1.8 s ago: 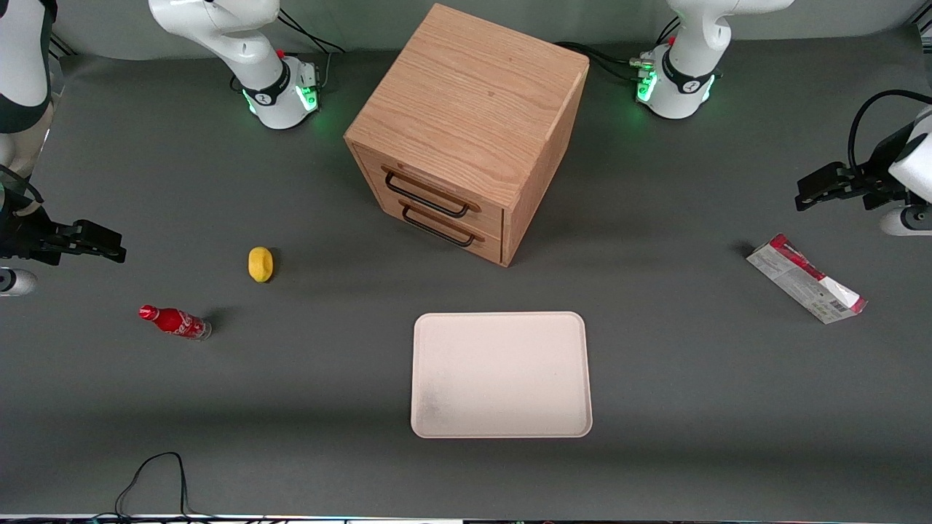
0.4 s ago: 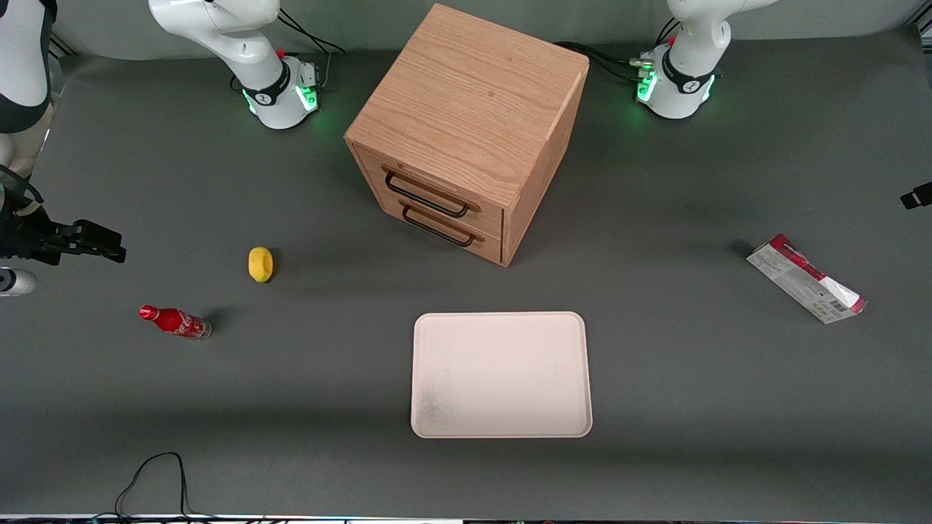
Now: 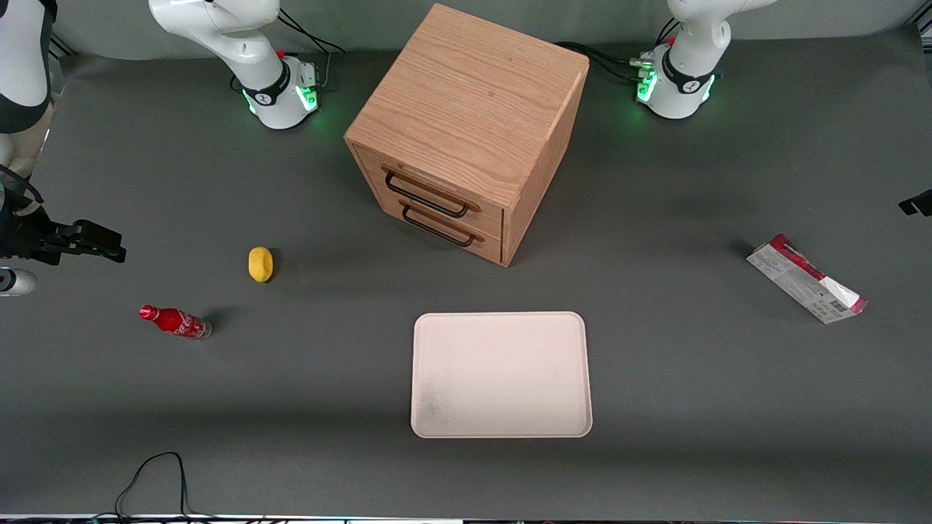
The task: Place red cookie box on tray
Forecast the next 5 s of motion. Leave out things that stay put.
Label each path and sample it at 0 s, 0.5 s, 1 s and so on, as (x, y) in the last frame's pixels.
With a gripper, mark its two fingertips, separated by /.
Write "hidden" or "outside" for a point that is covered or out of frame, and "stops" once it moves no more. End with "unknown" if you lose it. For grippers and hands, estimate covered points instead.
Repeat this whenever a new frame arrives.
red and white cookie box: (807, 279) (807, 279) (807, 279) (807, 279) (807, 279) (807, 279) (826, 275) (899, 235) (915, 225) (792, 250) (649, 271)
gripper: (905, 208)/outside (908, 214)/outside (841, 247)/(865, 216) (808, 273)/(830, 244) (800, 285)/(820, 257) (805, 281)/(813, 270) (823, 275)/(824, 274) (921, 231)/(922, 230) outside (793, 247)/(794, 247) (646, 268)/(647, 268)

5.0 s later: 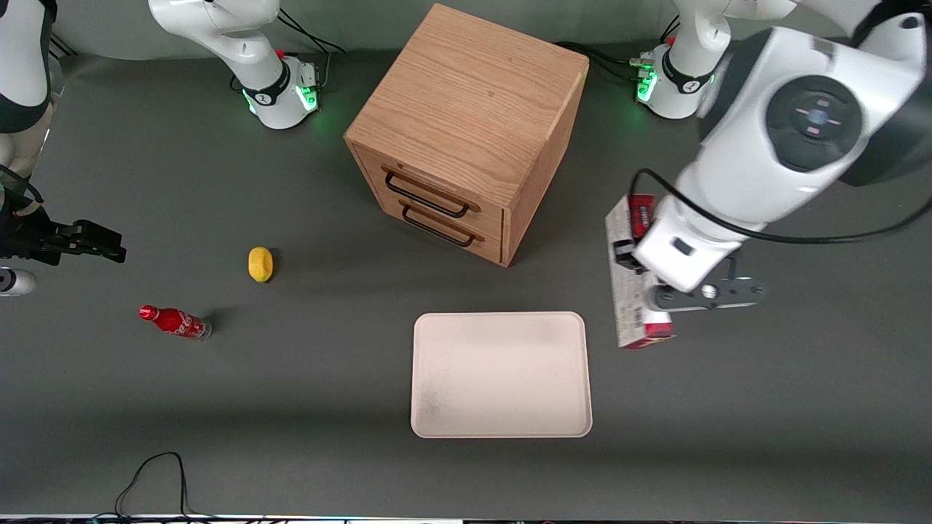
red and white cookie box: (638, 272) (594, 308) (570, 360) stops
gripper: (640, 268)/(641, 268) (585, 296)/(587, 296) (566, 357)/(568, 357) (562, 362)/(563, 362) (563, 360)/(564, 360) (555, 362)/(576, 360) (563, 329)/(615, 322) (602, 248)/(665, 237) (693, 232)/(756, 222) (737, 232)/(797, 222) (808, 234)/(869, 226)

